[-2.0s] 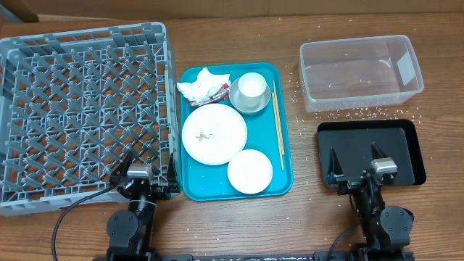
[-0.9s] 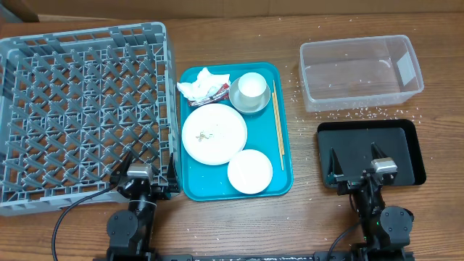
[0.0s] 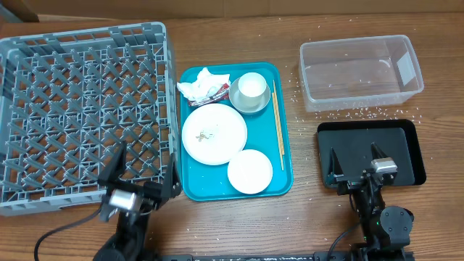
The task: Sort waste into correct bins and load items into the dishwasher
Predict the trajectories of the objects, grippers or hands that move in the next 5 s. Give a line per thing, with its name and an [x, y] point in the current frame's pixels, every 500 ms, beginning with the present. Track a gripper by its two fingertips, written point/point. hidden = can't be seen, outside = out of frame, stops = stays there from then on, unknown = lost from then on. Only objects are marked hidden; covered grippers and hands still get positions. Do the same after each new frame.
large white napkin: [206, 83] [206, 83] [206, 83] [206, 83] [208, 82] [207, 75] [201, 58] [191, 45] [185, 41] [267, 34] [314, 74]
small white napkin scrap: [191, 90] [191, 90] [191, 90] [191, 90] hidden hidden hidden [188, 63] [196, 62] stops
red wrapper: [211, 96] [211, 96] [211, 96] [211, 96] [213, 95] [211, 86] [206, 65] [197, 42] [194, 18] [284, 21] [335, 66]
robot's left gripper: [127, 141]/[172, 152] [123, 103]/[170, 114] [165, 52]/[202, 64] [188, 75]/[208, 86] [194, 96]/[209, 110] [200, 98]/[205, 102] [202, 93]/[202, 93] [198, 47]/[198, 47] [185, 15]/[185, 15] [299, 15]/[299, 15] [332, 35]/[349, 48]

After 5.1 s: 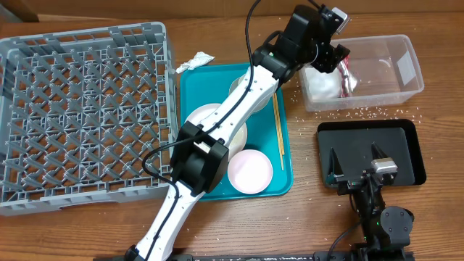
small white napkin scrap: [196, 62] [196, 62] [196, 62] [196, 62] [196, 62] [196, 62] [205, 40] [229, 20] [283, 44] [330, 83] [330, 83]
red wrapper: [346, 75] [351, 79] [357, 79] stops
robot's left gripper: [331, 38]/[349, 51] [251, 5]/[278, 18] [186, 38]/[208, 50] [186, 48]/[205, 63] [190, 57]/[207, 71] [190, 60]/[201, 69] [194, 64]/[194, 65] [222, 22]/[222, 22] [314, 46]/[314, 46] [321, 40]/[341, 63] [277, 62]/[296, 80]

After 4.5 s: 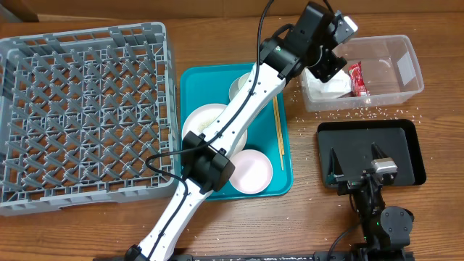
white cup: [252, 88] [252, 88] [252, 88] [252, 88] [252, 88] [252, 88] [252, 86] [195, 75] [138, 65] [105, 58] [106, 57]
robot's left gripper: [321, 40]/[341, 63] [277, 62]/[296, 80] [235, 65]/[257, 78] [252, 82]/[268, 92] [257, 89]/[267, 95] [257, 91]/[263, 95] [260, 91]/[260, 91] [215, 34]/[215, 34] [102, 42]/[102, 42] [102, 52]/[102, 52] [98, 50]/[98, 49]

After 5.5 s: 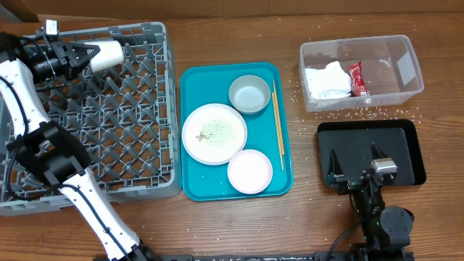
white cup: [105, 56] [106, 60] [106, 64] [100, 73] [94, 80] [94, 80] stops
robot's left gripper: [99, 48]/[99, 48] [98, 54]/[98, 53] [102, 57]/[102, 57] [89, 73]/[89, 68] [77, 91]/[81, 83] [63, 62]/[65, 60] [104, 48]/[104, 48] [99, 69]/[99, 69] [82, 77]/[82, 77] [77, 41]/[77, 41] [87, 67]/[87, 67]

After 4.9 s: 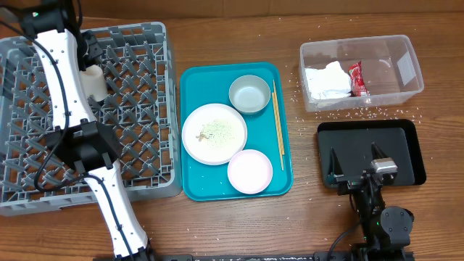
robot's left gripper: [89, 66]/[89, 66] [84, 73]/[85, 73] [76, 87]/[76, 87] [81, 45]/[81, 45] [98, 61]/[98, 61] [87, 78]/[87, 78] [69, 72]/[69, 72] [171, 28]/[204, 24] [251, 79]/[275, 88] [258, 95]/[273, 103] [263, 101]/[266, 103]

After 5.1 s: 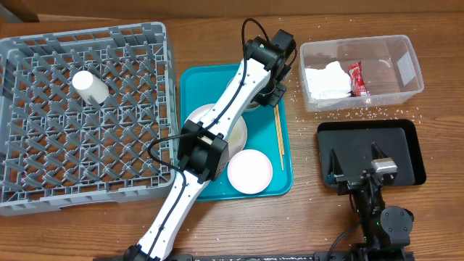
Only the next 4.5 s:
grey bowl: [246, 92] [222, 67] [144, 55] [112, 94] [100, 95] [95, 97] [88, 110] [83, 125] [82, 127] [82, 130]
robot's left gripper: [264, 102]/[265, 102] [252, 78]/[252, 78] [163, 51]/[163, 51] [112, 85]/[112, 85] [98, 86]/[98, 86] [99, 95]/[99, 95] [77, 114]/[77, 109] [35, 138]/[41, 123] [106, 99]/[114, 93] [239, 114]/[248, 117]

